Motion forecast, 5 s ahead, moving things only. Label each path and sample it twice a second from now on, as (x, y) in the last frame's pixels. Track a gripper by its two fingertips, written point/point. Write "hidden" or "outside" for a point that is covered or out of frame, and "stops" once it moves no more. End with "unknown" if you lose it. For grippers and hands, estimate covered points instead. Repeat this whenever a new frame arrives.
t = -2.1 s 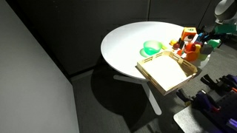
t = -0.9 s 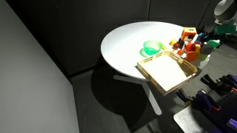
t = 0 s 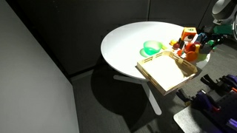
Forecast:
dark grey cube: (206, 50) (206, 49) (205, 44) (205, 41) (204, 41) (202, 42) (200, 43) (197, 44) stops
gripper: (210, 49)/(201, 48) (210, 49)/(201, 48) (210, 45)/(201, 44) (210, 40)/(201, 39) (208, 41)/(200, 42) (209, 41)/(202, 43) (206, 42)/(200, 44) (203, 42)/(197, 44) stops

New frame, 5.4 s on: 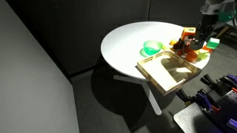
dark grey cube: (197, 44) (197, 45) (196, 48) (191, 47) (188, 45) (185, 43) (182, 42) (180, 43) stops
gripper: (202, 43)/(197, 45) (202, 43)/(197, 45) (201, 46)/(196, 48) (197, 45)/(191, 47) (194, 41)/(189, 43) (191, 38)/(186, 40) (187, 39)/(183, 42) (185, 41)/(181, 44) stops

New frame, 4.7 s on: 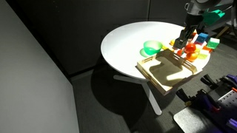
dark grey cube: (180, 44) (180, 44) (180, 44) (179, 46) (176, 50) (176, 55) (175, 61) (172, 62) stops
gripper: (185, 41)/(181, 44) (185, 41)/(181, 44) (185, 41)/(181, 44) (184, 44)/(180, 47) (180, 47)/(177, 51) (180, 52)/(177, 56) (180, 53)/(176, 57) (181, 51)/(175, 56) (181, 50)/(175, 56) (180, 45)/(174, 51) (180, 39)/(174, 45)

